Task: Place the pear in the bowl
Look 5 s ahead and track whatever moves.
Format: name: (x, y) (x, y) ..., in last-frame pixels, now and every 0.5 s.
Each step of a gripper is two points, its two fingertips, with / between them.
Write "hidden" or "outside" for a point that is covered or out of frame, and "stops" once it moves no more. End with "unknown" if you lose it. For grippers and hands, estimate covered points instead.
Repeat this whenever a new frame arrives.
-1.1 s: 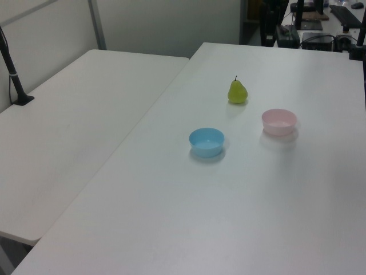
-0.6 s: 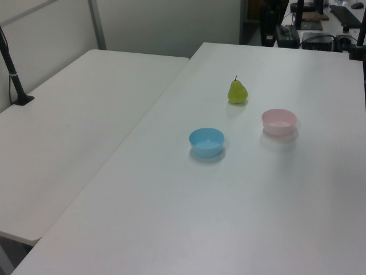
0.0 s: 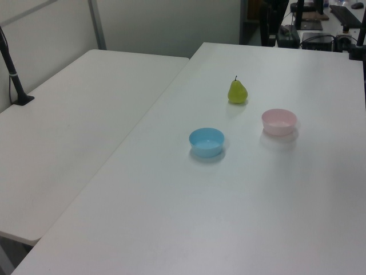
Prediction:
green pear: (237, 93) (237, 93) (237, 93) (237, 93) (237, 93) (237, 93) (240, 85) (252, 54) (277, 36) (291, 67) (283, 98)
gripper: (271, 36)/(271, 46) (276, 33)/(282, 43) (266, 43)/(266, 54) (250, 69)/(243, 80) (240, 81)/(233, 93) (238, 89)/(233, 98) (239, 84)/(235, 93) (251, 52)/(247, 60) (275, 31)/(273, 38) (288, 65)/(288, 73) (281, 94)/(281, 102)

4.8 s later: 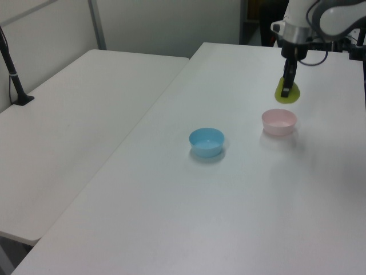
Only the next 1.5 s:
green pear: (287, 91) (277, 109) (278, 116) (281, 118)
gripper: (285, 86)/(285, 95) (274, 105)/(274, 114) (274, 113)/(274, 122) (278, 103)/(277, 117)

